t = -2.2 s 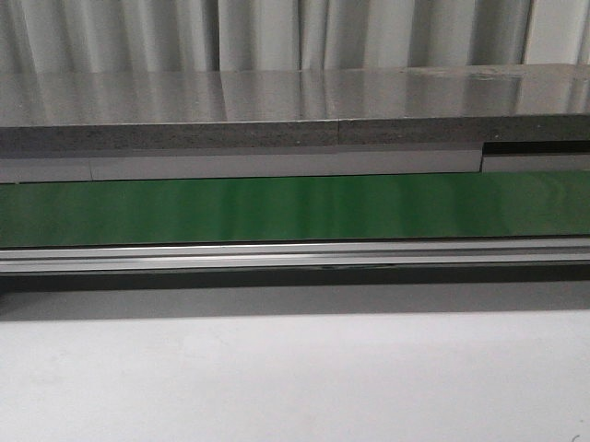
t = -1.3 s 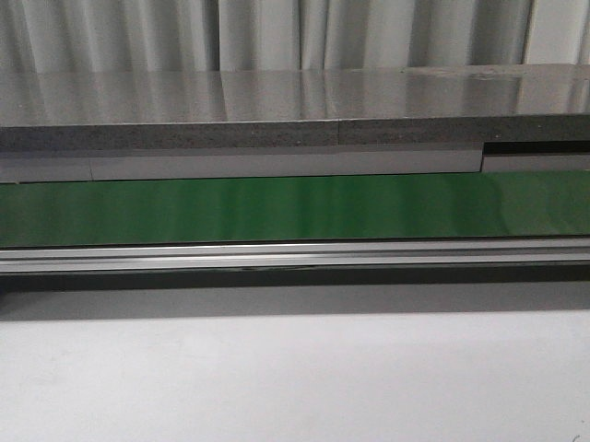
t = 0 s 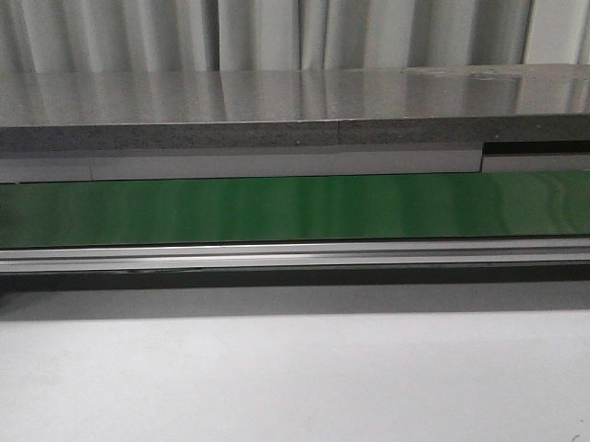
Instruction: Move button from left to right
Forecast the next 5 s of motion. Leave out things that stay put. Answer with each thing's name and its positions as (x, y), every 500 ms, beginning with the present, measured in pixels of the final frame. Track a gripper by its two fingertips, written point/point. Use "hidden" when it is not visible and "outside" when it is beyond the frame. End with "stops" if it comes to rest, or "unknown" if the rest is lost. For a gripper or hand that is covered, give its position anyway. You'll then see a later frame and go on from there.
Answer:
black push button with yellow cap: hidden hidden (11, 198) (39, 202) (79, 201) (123, 200) (165, 199) (206, 198) (247, 197) (289, 196) (331, 195)

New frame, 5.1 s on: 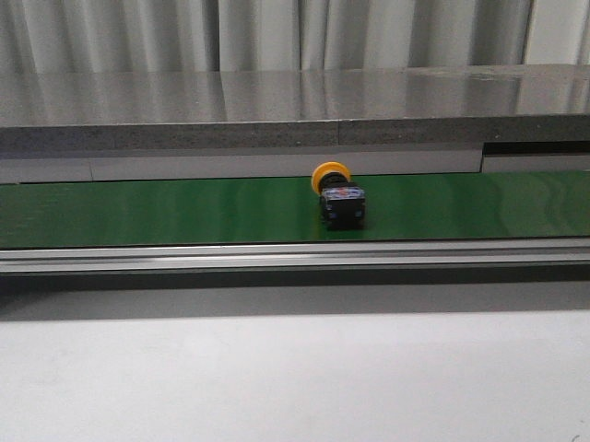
black push button with yellow cap: (339, 195) (380, 195) (420, 194) (461, 186) (500, 166) (539, 147) hidden hidden hidden hidden hidden
robot's right gripper: outside outside (558, 87)/outside (456, 149)/(523, 150) (455, 208)/(513, 205) (477, 203)/(519, 200) outside outside outside outside outside

